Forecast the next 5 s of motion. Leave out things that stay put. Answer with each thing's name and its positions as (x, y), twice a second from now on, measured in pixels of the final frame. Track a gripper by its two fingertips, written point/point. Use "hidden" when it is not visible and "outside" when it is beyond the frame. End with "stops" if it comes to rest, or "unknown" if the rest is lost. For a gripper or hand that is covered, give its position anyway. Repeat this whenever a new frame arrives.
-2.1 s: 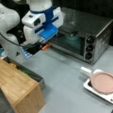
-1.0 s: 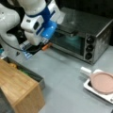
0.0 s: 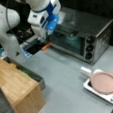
glass oven door: (66, 40) (66, 40) (66, 40) (66, 40) (66, 40) (66, 40) (65, 40) (62, 43) (61, 43) (63, 42) (66, 40)
gripper: (49, 34)/(56, 22) (52, 29)/(59, 18) (59, 26)/(65, 15) (63, 26)/(69, 15) (64, 29)/(71, 18) (65, 29)/(71, 18) (64, 30)/(70, 19) (59, 40)/(65, 28) (54, 46)/(60, 33) (51, 51)/(56, 39) (53, 54)/(58, 42)

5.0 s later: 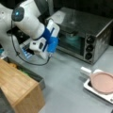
gripper: (53, 54)/(58, 42) (53, 52)/(59, 39) (53, 50)/(59, 37) (53, 43)/(60, 31) (54, 42)/(60, 30) (55, 40)/(62, 28) (56, 37)/(64, 25) (57, 32)/(65, 21) (59, 27)/(66, 16) (62, 26)/(68, 15) (63, 27)/(69, 16)

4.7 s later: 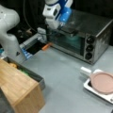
glass oven door: (66, 40) (66, 40) (66, 40) (64, 41) (62, 44) (59, 46) (58, 48) (57, 51) (56, 54) (56, 57) (56, 59)
gripper: (62, 27)/(69, 16) (64, 28)/(70, 17) (66, 31)/(72, 21) (65, 33)/(71, 23) (62, 39)/(68, 27) (58, 47)/(63, 35) (57, 51)/(62, 39) (55, 55)/(60, 43) (53, 59)/(58, 47) (50, 61)/(56, 50) (48, 58)/(53, 46)

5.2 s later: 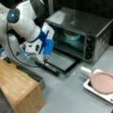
gripper: (49, 57)/(53, 45) (51, 55)/(53, 42) (52, 55)/(52, 43) (53, 53)/(51, 41) (55, 52)/(51, 41) (57, 51)/(53, 39) (60, 49)/(56, 37) (62, 48)/(58, 36) (64, 48)/(60, 36) (65, 48)/(61, 37) (65, 48)/(61, 37)

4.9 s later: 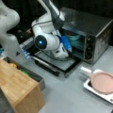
metal oven tray: (72, 39) (72, 39) (72, 40) (72, 40) (71, 41) (69, 43) (67, 44) (65, 46) (64, 47) (63, 48) (64, 49)
mint green bowl: (72, 34) (72, 34) (72, 34) (72, 34) (70, 36) (68, 38) (67, 39) (65, 40) (63, 41) (62, 43) (63, 42)
small orange fruit: (70, 33) (70, 33) (70, 33) (69, 34) (68, 35) (65, 37) (64, 39) (62, 40) (60, 41) (59, 42) (60, 42)
gripper: (65, 48)/(61, 37) (65, 48)/(61, 37) (64, 44)/(63, 40) (64, 43)/(63, 41) (62, 44)/(61, 42) (60, 47)/(59, 45) (59, 48)/(58, 46) (57, 50)/(56, 48) (55, 52)/(55, 50) (54, 53)/(54, 51) (56, 56)/(54, 49)

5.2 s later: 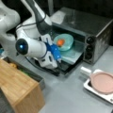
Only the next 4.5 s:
gripper: (57, 58)/(54, 47) (57, 58)/(55, 45) (56, 56)/(54, 44) (58, 56)/(58, 43) (60, 54)/(62, 41) (60, 53)/(63, 40) (61, 52)/(64, 40) (59, 54)/(63, 42) (59, 54)/(62, 44) (61, 51)/(62, 47)

